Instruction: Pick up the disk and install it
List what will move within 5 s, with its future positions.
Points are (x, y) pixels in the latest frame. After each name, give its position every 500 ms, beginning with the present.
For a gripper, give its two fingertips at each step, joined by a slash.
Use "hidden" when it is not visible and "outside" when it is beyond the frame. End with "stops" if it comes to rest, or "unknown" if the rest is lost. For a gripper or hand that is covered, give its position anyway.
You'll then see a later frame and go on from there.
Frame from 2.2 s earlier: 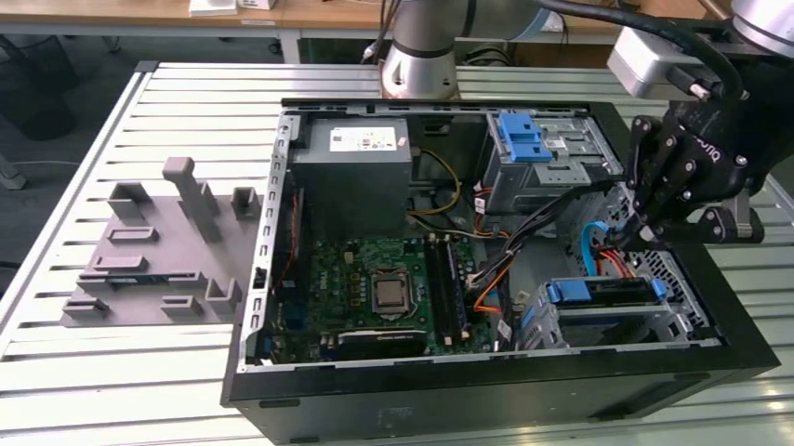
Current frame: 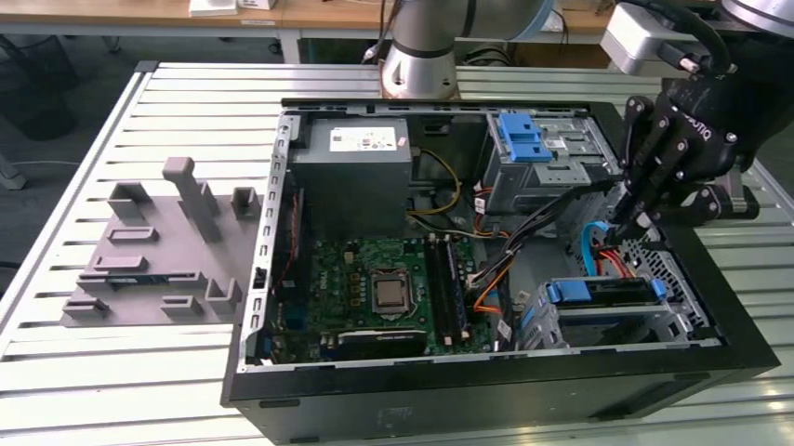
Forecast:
gripper: (622, 222)/(629, 234) (618, 218)/(629, 236) (616, 219)/(626, 237) (614, 222)/(624, 240) (611, 226)/(622, 245) (612, 232)/(619, 243) (613, 235)/(616, 240) (612, 233)/(615, 239) (610, 229)/(613, 235) (610, 235)/(613, 240) (610, 240)/(613, 245)

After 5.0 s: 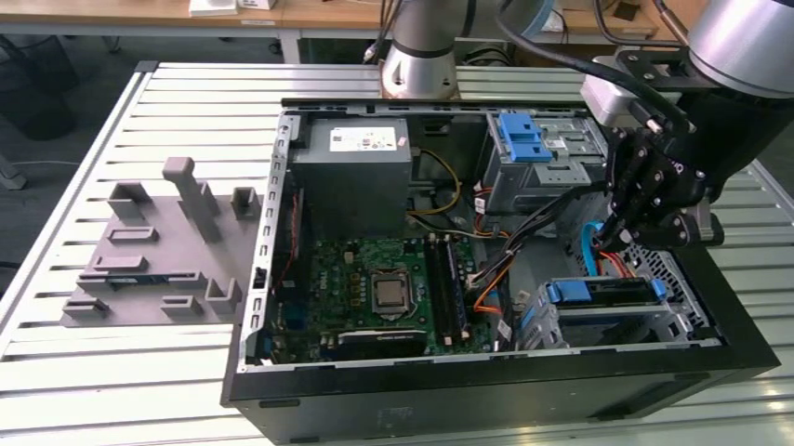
gripper: (610, 240)/(613, 245) (610, 240)/(613, 245) (610, 240)/(613, 245) (610, 240)/(613, 246) (610, 244)/(613, 249) (609, 248)/(611, 253) (611, 253)/(614, 258) (611, 255)/(614, 261) (612, 261)/(614, 267) (612, 266)/(615, 272) (612, 270)/(615, 276)

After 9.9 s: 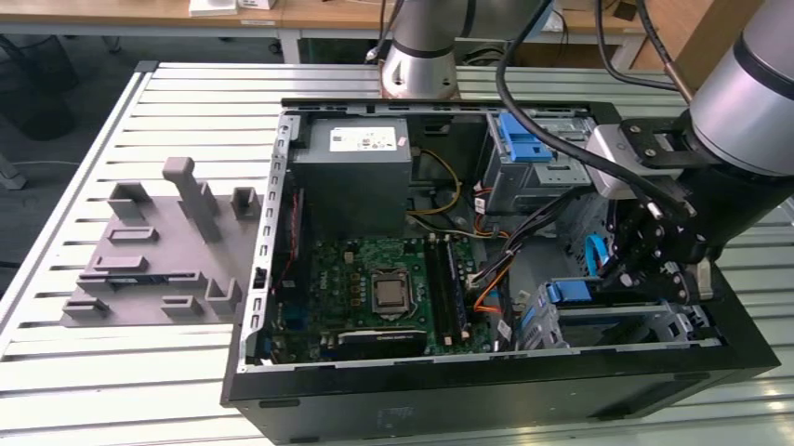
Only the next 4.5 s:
gripper: (612, 278)/(615, 284) (612, 278)/(615, 284) (612, 278)/(615, 285) (611, 274)/(616, 287) (609, 266)/(621, 291) (612, 262)/(624, 287) (616, 257)/(628, 283) (618, 255)/(630, 281) (621, 261)/(627, 274) (624, 267)/(624, 268)

